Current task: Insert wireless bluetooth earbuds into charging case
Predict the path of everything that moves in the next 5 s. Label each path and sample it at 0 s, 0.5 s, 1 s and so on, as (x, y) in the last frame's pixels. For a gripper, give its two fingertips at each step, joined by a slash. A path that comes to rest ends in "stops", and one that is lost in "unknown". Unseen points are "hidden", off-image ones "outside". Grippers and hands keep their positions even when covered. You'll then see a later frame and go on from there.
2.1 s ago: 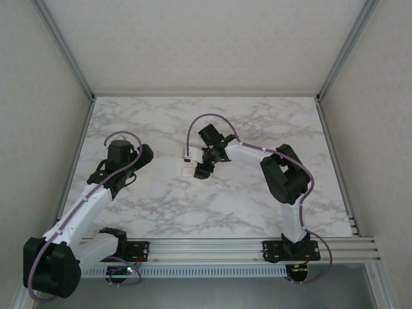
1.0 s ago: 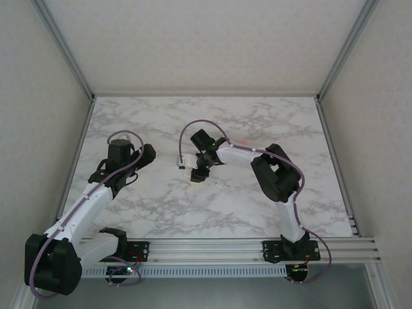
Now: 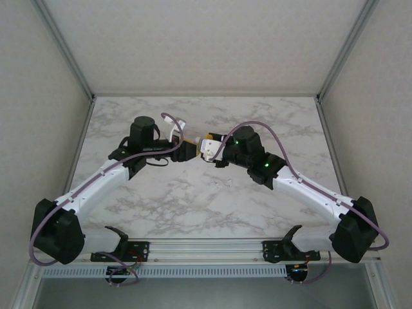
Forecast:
white earbud charging case: (199, 142) (199, 142) (199, 142) (199, 139) (201, 135) (202, 135) (203, 135) (203, 135) (203, 134) (200, 134) (195, 133)
robot's left gripper: (195, 144)/(201, 149) (201, 147)/(204, 149) (202, 148)/(204, 149) (197, 142)/(199, 145) (202, 135)/(204, 139) (204, 136)/(206, 140) (204, 137)/(206, 140) (204, 136)/(206, 140) (204, 136)/(205, 140) (204, 139)/(206, 143) (199, 137)/(201, 141)
robot's right gripper: (201, 150)/(203, 139) (200, 150)/(202, 139) (200, 152)/(203, 138) (222, 127)/(231, 118) (210, 137)/(215, 133) (208, 136)/(212, 133) (207, 131)/(213, 127) (207, 129)/(212, 125) (207, 138)/(212, 132) (206, 129)/(212, 125) (221, 123)/(231, 118)

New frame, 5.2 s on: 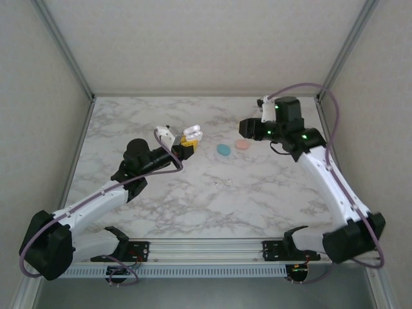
white earbud charging case: (193, 133) (188, 135) (185, 135) (184, 135) (184, 135) (184, 135) (185, 136) (190, 136) (199, 135) (204, 134) (206, 133)
robot's left gripper: (194, 137)/(197, 141) (189, 138)/(191, 142) (185, 138)/(188, 142) (185, 138)/(188, 142) (185, 138)/(188, 142) (185, 139)/(188, 142) (185, 139)/(188, 143) (190, 140)/(193, 143) (203, 138)/(205, 141) (208, 138)/(210, 141) (208, 137)/(211, 140)
robot's right gripper: (238, 126)/(248, 125) (229, 168)/(239, 168) (226, 174)/(235, 174) (225, 175)/(233, 174) (224, 181)/(232, 180) (223, 182)/(231, 181) (225, 182)/(231, 181) (227, 159)/(232, 158) (221, 125)/(227, 123) (213, 123)/(218, 121) (209, 125)/(214, 123)

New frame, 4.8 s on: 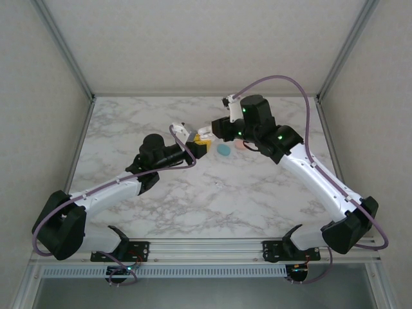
white earbud charging case: (207, 133) (206, 133) (206, 133) (206, 133) (205, 132) (205, 131) hidden (204, 133) (202, 130) (195, 129) (191, 128)
white wireless earbud: hidden hidden hidden hidden hidden hidden hidden hidden (208, 131) (201, 129) (196, 128)
robot's left gripper: (208, 138)/(211, 141) (208, 137)/(211, 140) (209, 137)/(211, 140) (209, 137)/(211, 140) (208, 136)/(211, 139) (208, 136)/(211, 139) (208, 136)/(211, 140) (208, 136)/(210, 139) (203, 134)/(206, 138) (196, 132)/(199, 136) (189, 132)/(192, 135)
robot's right gripper: (211, 123)/(216, 121) (207, 126)/(212, 124) (204, 130)/(209, 126) (207, 127)/(212, 124) (206, 129)/(211, 126) (205, 131)/(211, 128) (201, 135)/(212, 128) (204, 131)/(216, 126) (230, 119)/(242, 118) (231, 140)/(242, 140) (215, 168)/(225, 167)

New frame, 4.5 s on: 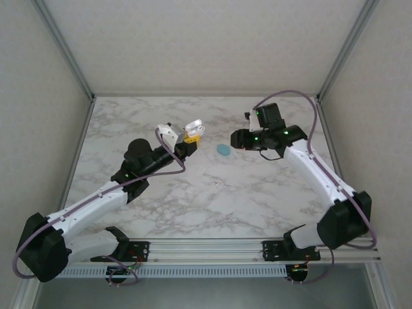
robot's right gripper: (231, 140)/(241, 141) (215, 169)/(225, 168) (210, 181)/(220, 179) (210, 186)/(220, 183) (211, 188)/(220, 185) (210, 191)/(219, 189) (212, 187)/(221, 184) (213, 180)/(221, 177) (212, 182)/(220, 179) (209, 185)/(217, 182) (211, 186)/(217, 183)

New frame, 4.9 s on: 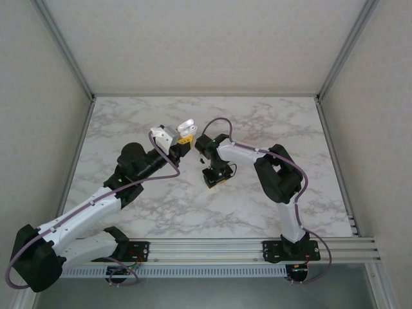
white earbud charging case: (187, 128) (188, 128) (188, 129) (192, 129) (201, 129) (209, 129) hidden hidden hidden hidden hidden
robot's left gripper: (188, 132)/(191, 135) (188, 132)/(191, 136) (188, 132)/(192, 136) (190, 133)/(193, 136) (204, 134)/(207, 137) (217, 134)/(220, 137) (217, 133)/(220, 137) stops
robot's right gripper: (210, 186)/(218, 182) (211, 187)/(218, 184) (212, 186)/(218, 184) (215, 172)/(220, 170) (225, 129)/(230, 129) (220, 123)/(225, 124) (211, 126)/(216, 126) (208, 127)/(213, 127) stops

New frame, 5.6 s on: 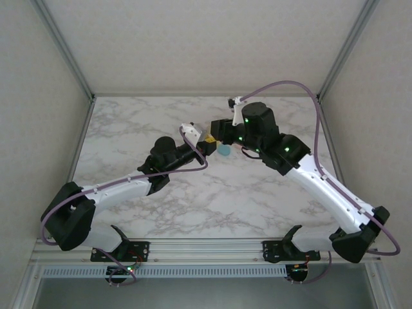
white earbud charging case: (212, 130) (218, 137) (221, 140) (221, 140) (221, 141) (221, 142) (219, 152) hidden hidden hidden (212, 166)
robot's left gripper: (216, 134)/(219, 137) (218, 143)/(220, 147) (219, 144)/(221, 148) (220, 143)/(222, 147) (220, 143)/(222, 148) (220, 143)/(222, 147) (218, 153)/(220, 156) (218, 163)/(221, 164) (216, 169)/(219, 169) (205, 167)/(215, 168) (173, 143)/(194, 147)
robot's right gripper: (210, 124)/(217, 122) (231, 112)/(240, 113) (220, 122)/(229, 124) (216, 126)/(223, 128) (217, 130)/(224, 131) (220, 134)/(228, 135) (242, 135)/(253, 137) (244, 138)/(254, 141) (243, 140)/(254, 143) (248, 139)/(259, 142) (272, 143)/(294, 146)

